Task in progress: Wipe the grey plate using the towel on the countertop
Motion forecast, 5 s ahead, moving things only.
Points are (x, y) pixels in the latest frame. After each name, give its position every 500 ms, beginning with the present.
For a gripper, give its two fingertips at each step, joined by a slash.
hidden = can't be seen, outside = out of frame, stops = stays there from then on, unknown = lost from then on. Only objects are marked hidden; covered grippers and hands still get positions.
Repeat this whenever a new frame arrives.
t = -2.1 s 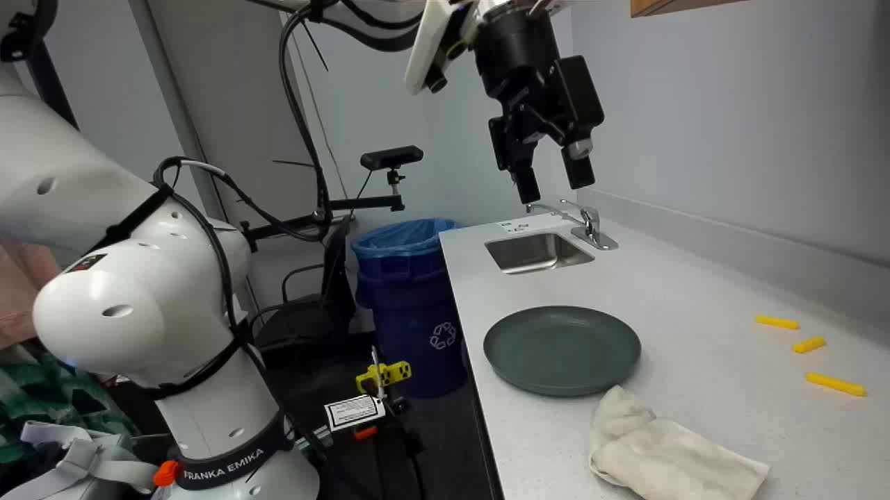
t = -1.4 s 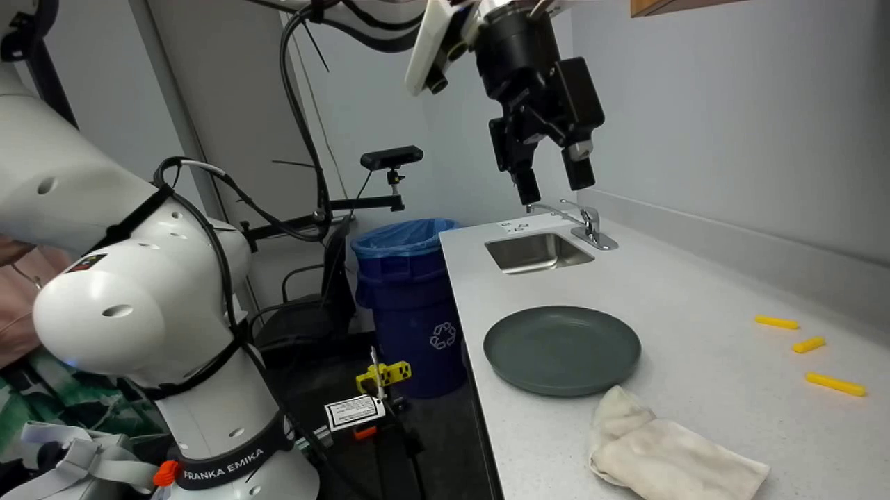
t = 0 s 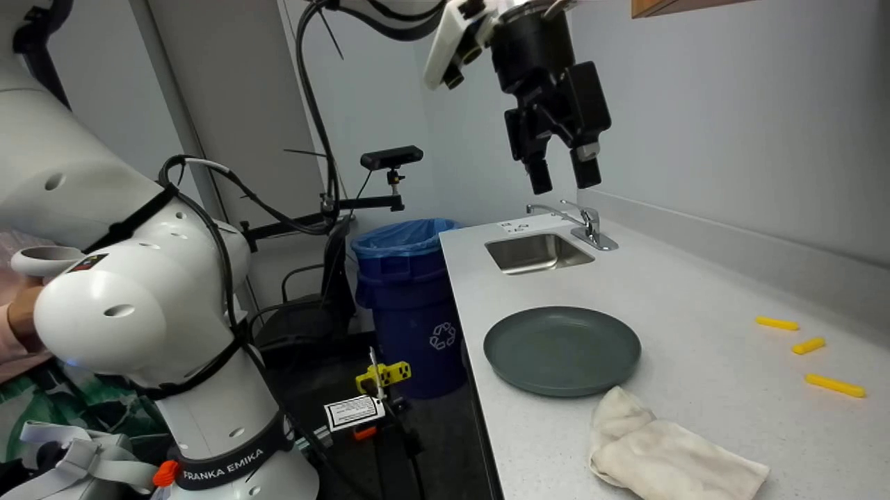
white towel: (667, 453) (667, 453) (667, 453) (667, 453) (667, 453) (672, 454) (676, 455) (682, 455) (692, 445) (686, 368) (629, 312)
gripper: (588, 186)/(545, 193) (646, 178)/(595, 187) (649, 204)/(597, 210) (636, 349)/(588, 325) (644, 394)/(604, 360) (642, 422)/(604, 383) (686, 493)/(641, 443) (687, 499)/(661, 465) (687, 467)/(681, 459) (694, 359)/(687, 355) (617, 305)/(612, 302)

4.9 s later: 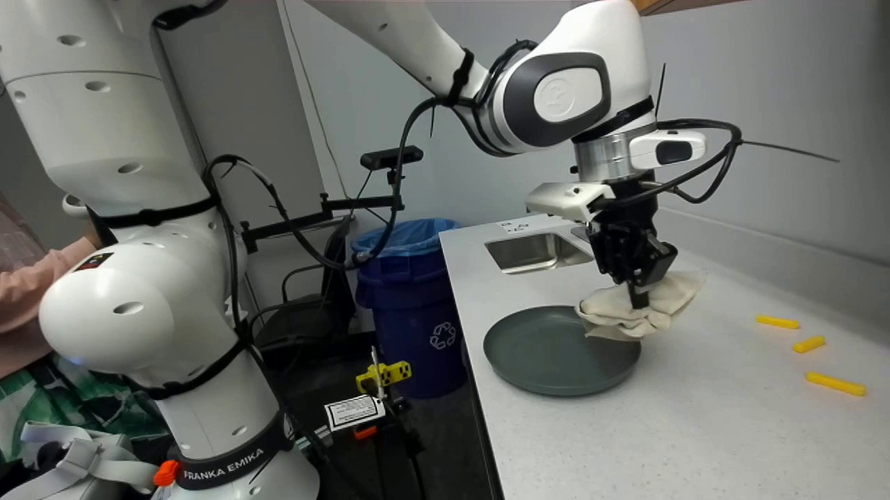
white towel: (638, 306) (604, 330) (570, 355) (562, 360) (571, 352) (580, 343) (583, 364) (618, 395) (624, 369) (607, 376) (634, 406)
grey plate: (562, 350) (562, 352) (563, 353) (567, 356) (572, 358) (578, 360) (581, 369) (597, 385) (601, 383) (600, 386) (611, 395)
gripper: (639, 308)/(634, 305) (579, 325)/(574, 322) (555, 360)/(550, 357) (585, 397)/(579, 394) (618, 375)/(613, 372) (598, 355)/(593, 352) (588, 376)/(583, 373) (630, 413)/(623, 411) (632, 381)/(626, 378) (602, 384)/(597, 381) (653, 438)/(646, 436)

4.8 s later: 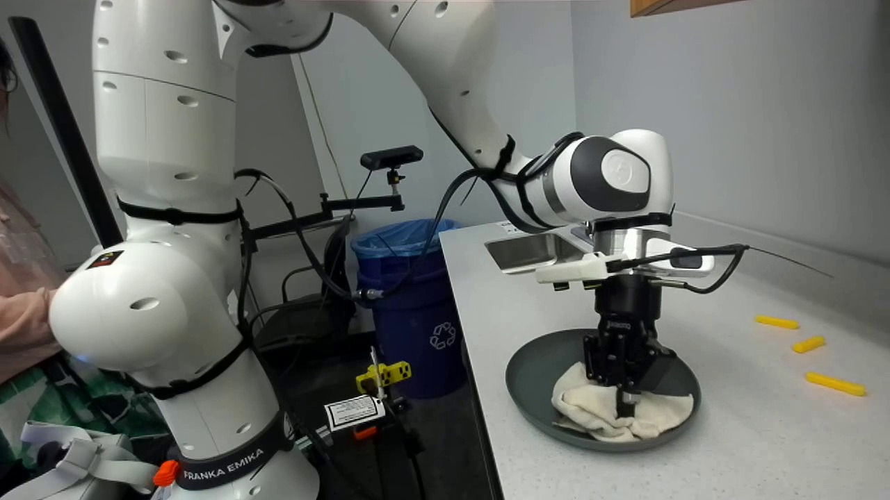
white towel: (619, 404) (657, 409) (618, 371) (613, 377) (615, 390) (646, 384) (605, 372) (595, 395) (640, 406) (628, 382) (604, 383)
grey plate: (602, 389) (623, 404) (623, 406) (622, 405) (622, 404) (622, 404) (622, 404) (622, 404) (622, 404) (622, 404) (616, 410)
gripper: (624, 422)/(618, 419) (669, 425)/(662, 422) (620, 376)/(614, 373) (584, 372)/(578, 369) (620, 396)/(613, 393) (655, 388)/(648, 386) (605, 372)/(600, 369) (592, 402)/(587, 399) (650, 418)/(644, 415) (637, 382)/(632, 380) (603, 388)/(598, 385)

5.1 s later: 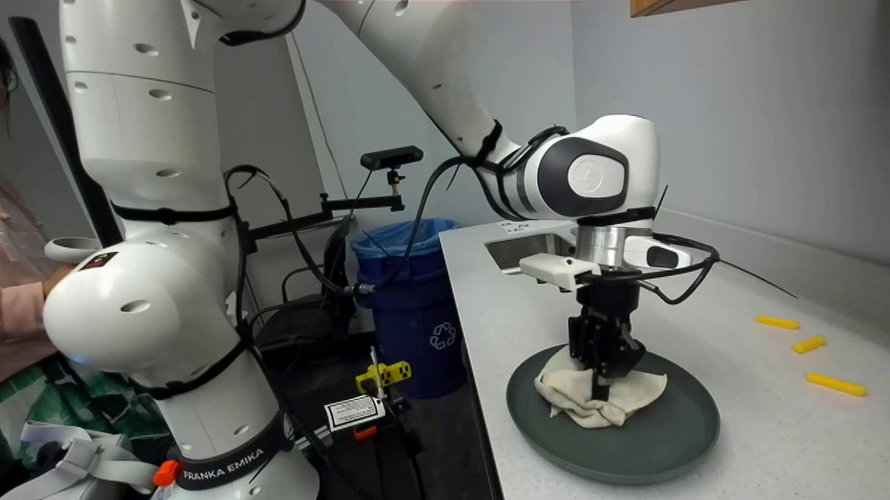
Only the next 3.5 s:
white towel: (598, 387) (649, 420) (665, 357) (636, 294) (617, 312) (612, 323) stops
gripper: (599, 400)/(595, 396) (652, 434)/(646, 430) (673, 353)/(667, 351) (638, 282)/(633, 281) (590, 265)/(579, 262) (585, 281)/(553, 269) (606, 312)/(560, 296) (607, 311)/(560, 292)

